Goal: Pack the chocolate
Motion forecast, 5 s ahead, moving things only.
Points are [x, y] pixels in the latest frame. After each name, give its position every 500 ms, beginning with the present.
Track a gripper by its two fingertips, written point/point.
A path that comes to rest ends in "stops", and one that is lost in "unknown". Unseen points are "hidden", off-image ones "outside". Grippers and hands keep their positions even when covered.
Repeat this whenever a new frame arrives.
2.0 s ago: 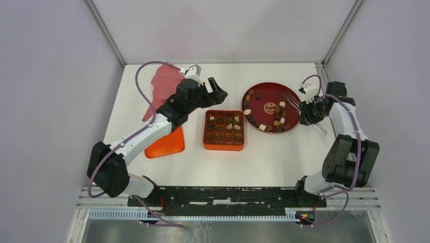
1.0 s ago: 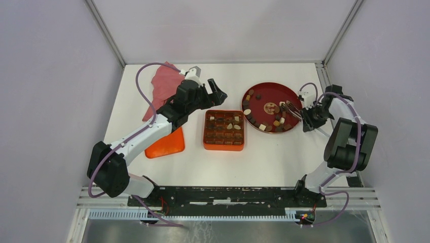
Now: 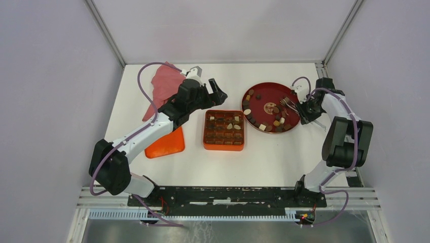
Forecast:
metal tongs: [303, 113] [289, 118] [276, 122] [268, 132] [267, 135] [268, 136] [268, 136] [267, 132] [273, 127] [285, 119] [297, 112]
white square chocolate: [284, 102] [266, 105] [249, 109] [238, 122] [237, 128] [238, 129] [238, 130] [238, 133] stops
robot's left gripper: [211, 99]/[226, 95] [211, 99]/[226, 95] [210, 101]/[225, 98] [207, 101]/[222, 97] [206, 103]/[221, 99] [205, 104]/[221, 100] [205, 104]/[221, 100] [205, 104]/[221, 100] [204, 103]/[220, 99] [200, 96]/[214, 90] [201, 97]/[215, 91]
robot's right gripper: [302, 123]/[306, 120] [300, 119]/[304, 116] [279, 122]/[281, 118] [269, 142]/[270, 137] [270, 143]/[271, 139] [271, 143]/[272, 138] [270, 144]/[272, 138] [270, 144]/[271, 138] [277, 131]/[280, 126] [289, 126]/[294, 122] [295, 121]/[300, 117]

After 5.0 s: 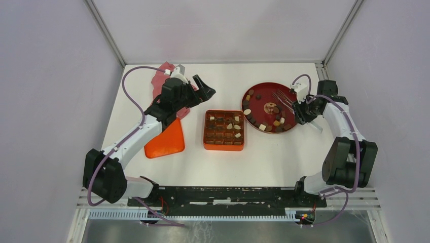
metal tongs: [298, 111] [299, 115] [300, 119] [300, 121] [299, 122] [297, 120] [293, 117] [279, 116] [256, 134] stops
brown chocolate: [277, 109] [277, 109] [277, 109] [277, 109] [276, 109] [275, 108] [269, 105] [253, 102] [226, 127] [227, 132] [228, 135]
robot's left gripper: [201, 97]/[215, 91] [200, 97]/[214, 90] [200, 98]/[214, 92] [200, 99]/[214, 93] [200, 99]/[214, 93] [200, 99]/[214, 93] [200, 99]/[214, 93] [199, 101]/[213, 95] [197, 104]/[212, 97] stops
robot's right gripper: [295, 121]/[300, 117] [298, 126]/[302, 123] [299, 129]/[302, 126] [300, 131]/[304, 128] [298, 132]/[303, 129] [298, 129]/[301, 126] [295, 125]/[299, 122] [276, 126]/[279, 122] [259, 144]/[260, 139] stops

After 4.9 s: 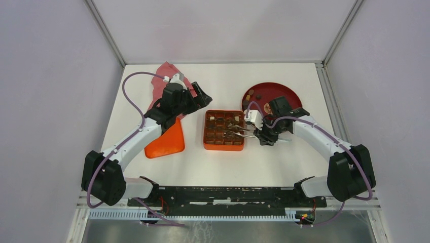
metal tongs: [257, 136] [275, 120] [302, 119] [302, 119] [302, 118] [302, 114] [304, 115] [304, 117] [304, 118] [304, 118] [288, 122]
dark chocolate: hidden hidden [282, 109] [282, 109] [282, 109] [282, 106] [283, 106] [284, 106] [284, 106] [284, 106] [265, 112]
robot's right gripper: [260, 144]/[261, 138] [275, 129]/[278, 125] [300, 128]/[305, 125] [301, 127]/[306, 124] [299, 128]/[304, 126] [300, 124]/[305, 121] [302, 125]/[307, 122] [302, 128]/[308, 125] [303, 129]/[308, 126] [302, 128]/[306, 126] [295, 123]/[298, 120]

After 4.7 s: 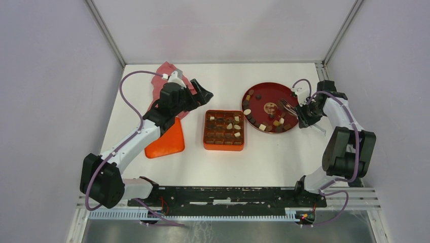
metal tongs: [302, 117] [276, 126] [250, 135] [249, 135] [248, 136] [251, 129] [267, 119] [290, 120] [296, 121] [295, 122] [292, 119]
dark chocolate: [282, 104] [251, 118] [219, 132] stops
robot's left gripper: [198, 100]/[212, 94] [197, 104]/[211, 98] [194, 110]/[209, 104] [191, 118]/[206, 111] [191, 119]/[206, 112] [192, 116]/[206, 110] [192, 114]/[207, 108] [198, 109]/[213, 104] [198, 112]/[212, 108] stops
robot's right gripper: [300, 126]/[304, 124] [283, 121]/[286, 117] [254, 142]/[254, 138] [253, 142]/[253, 137] [253, 143]/[253, 138] [251, 140]/[252, 135] [273, 125]/[276, 121] [295, 130]/[299, 126] [299, 132]/[303, 128] [298, 132]/[301, 129] [296, 127]/[298, 124]

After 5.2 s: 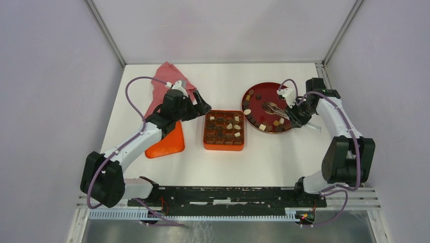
metal tongs: [291, 117] [255, 122] [240, 133] [238, 135] [239, 133] [241, 128] [257, 116] [267, 107] [272, 104] stops
dark square chocolate: [265, 107] [225, 114] [210, 130] [210, 133] stops
robot's left gripper: [196, 112]/[210, 107] [192, 117]/[206, 112] [187, 120]/[202, 115] [185, 121]/[200, 115] [184, 121]/[199, 115] [184, 121]/[199, 115] [184, 116]/[198, 110] [184, 111]/[198, 103] [181, 115]/[194, 108] [176, 119]/[188, 110] [176, 119]/[188, 111]
robot's right gripper: [291, 126]/[294, 123] [257, 131]/[258, 127] [244, 141]/[244, 137] [244, 142]/[245, 138] [243, 141]/[243, 135] [243, 138]/[244, 133] [258, 126]/[260, 121] [267, 116]/[270, 112] [272, 114]/[275, 110] stops

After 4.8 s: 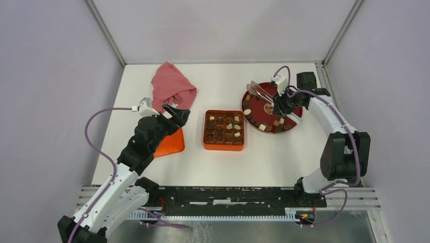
metal tongs: [273, 103] [275, 100] [280, 102] [281, 104] [281, 104] [281, 103] [280, 103] [279, 106] [274, 110] [251, 133] [242, 136]
dark rounded chocolate: [258, 97] [258, 97] [258, 97] [258, 97] [258, 96] [258, 95] [257, 93] [255, 94] [245, 98] [219, 133] [211, 138]
robot's left gripper: [176, 119]/[188, 110] [175, 119]/[187, 111] [174, 122]/[186, 113] [176, 123]/[189, 114] [177, 122]/[189, 113] [177, 122]/[190, 113] [178, 122]/[191, 113] [182, 123]/[195, 114] [184, 124]/[197, 115] stops
robot's right gripper: [273, 112]/[277, 109] [275, 110]/[279, 107] [280, 111]/[284, 108] [282, 117]/[286, 113] [282, 113]/[286, 110] [281, 113]/[284, 109] [281, 112]/[284, 109] [281, 115]/[285, 112] [275, 120]/[278, 115] [254, 142]/[254, 136] [248, 142]/[247, 136]

